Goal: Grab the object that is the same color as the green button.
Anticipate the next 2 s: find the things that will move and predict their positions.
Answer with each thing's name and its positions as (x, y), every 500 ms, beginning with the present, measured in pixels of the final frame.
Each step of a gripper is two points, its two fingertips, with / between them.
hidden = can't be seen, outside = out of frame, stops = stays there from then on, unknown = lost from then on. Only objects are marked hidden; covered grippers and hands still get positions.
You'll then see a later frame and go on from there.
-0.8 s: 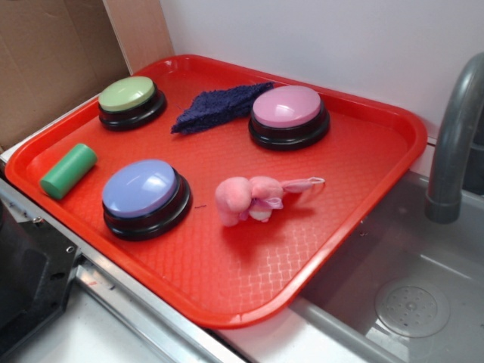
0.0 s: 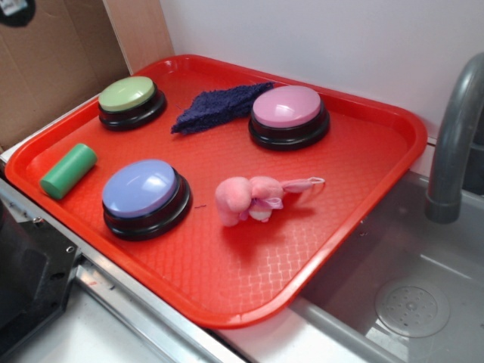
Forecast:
robot's right gripper: outside/(19, 13) outside/(22, 52) (5, 117)/(52, 125) (36, 161)/(81, 167) (59, 171)/(91, 175)

